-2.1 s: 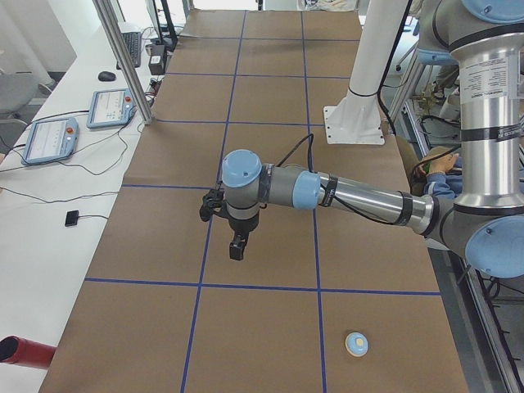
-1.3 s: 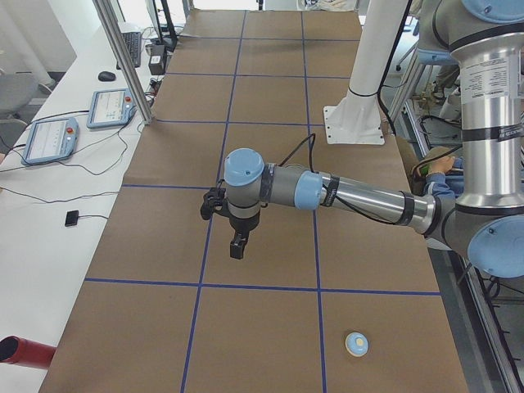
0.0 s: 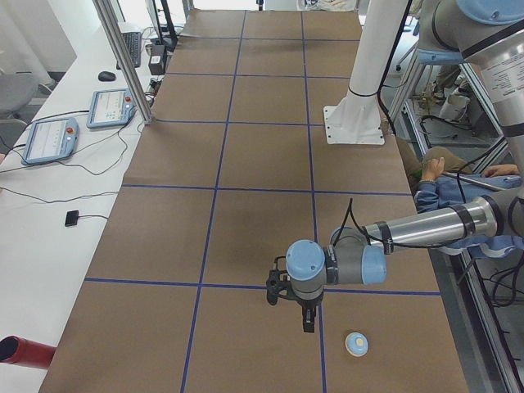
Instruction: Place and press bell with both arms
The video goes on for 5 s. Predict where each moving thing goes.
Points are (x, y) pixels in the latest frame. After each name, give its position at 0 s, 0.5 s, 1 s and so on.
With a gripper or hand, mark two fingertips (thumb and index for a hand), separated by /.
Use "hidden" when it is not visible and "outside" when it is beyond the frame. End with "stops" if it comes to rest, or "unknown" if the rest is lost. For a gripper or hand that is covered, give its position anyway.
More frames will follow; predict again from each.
hand on the right: (486, 174)/(482, 173) (484, 175)/(479, 173) (487, 174)/(483, 170) (499, 171)/(501, 161) (504, 166)/(507, 155) (498, 157)/(493, 155) outside outside outside (476, 169)/(471, 166) (465, 155)/(462, 150)
robot's left gripper: (309, 324)/(310, 294) (345, 354)/(344, 322) (358, 358)/(355, 326) (365, 359)/(361, 327) (360, 359)/(356, 327) (353, 358)/(348, 327) (354, 357)/(349, 325) (355, 356)/(350, 325) (357, 359)/(352, 328) (357, 359)/(352, 329) (356, 354)/(353, 332)

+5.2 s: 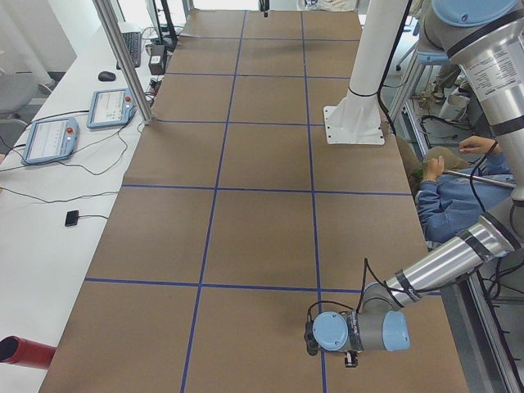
small blue bell: hidden hidden (288, 240) (261, 170) (258, 151) (256, 136) (255, 121) (255, 119) (255, 120) (255, 121) hidden
robot's left gripper: (353, 351)/(351, 329) (334, 317)/(333, 296) (284, 250)/(283, 231) (258, 180)/(256, 165) (250, 135)/(248, 124) (253, 124)/(252, 114) (254, 124)/(253, 115) (254, 126)/(254, 116) (249, 123)/(248, 111) (243, 130)/(241, 115) (243, 152)/(240, 134)
robot's right gripper: (266, 15)/(263, 10) (266, 15)/(262, 9) (266, 15)/(262, 9) (266, 15)/(262, 9) (265, 14)/(261, 9) (265, 16)/(260, 11) (265, 19)/(260, 14) (262, 23)/(258, 18) (251, 39)/(248, 33) (250, 74)/(251, 66) (250, 104)/(252, 100)

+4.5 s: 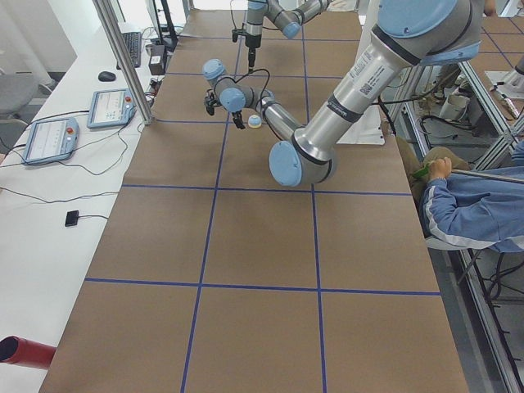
robot's left gripper: (243, 129)/(240, 114) (243, 151)/(240, 134) (244, 155)/(242, 137) (245, 155)/(243, 138) (246, 155)/(243, 137) (246, 155)/(243, 137) (246, 155)/(243, 137) (246, 155)/(243, 137) (247, 154)/(244, 136) (247, 154)/(244, 136) (247, 162)/(246, 144)
robot's right gripper: (250, 72)/(250, 65) (250, 103)/(252, 98) (253, 110)/(253, 110) (258, 114)/(258, 114) (258, 115)/(258, 115) (258, 114)/(258, 114) (257, 115)/(257, 115) (255, 115)/(255, 115) (254, 116)/(254, 116) (250, 106)/(250, 106) (249, 68)/(249, 68)

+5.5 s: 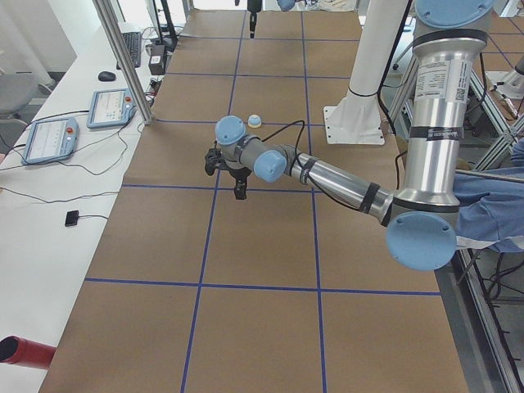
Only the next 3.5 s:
robot's left gripper: (243, 198)/(247, 177) (241, 249)/(251, 224) (243, 286)/(252, 257) (246, 286)/(251, 256) (244, 280)/(250, 250) (241, 278)/(247, 249) stops
robot's right gripper: (252, 36)/(252, 34) (259, 12)/(257, 6) (266, 2)/outside (268, 2)/outside (266, 4)/outside stops

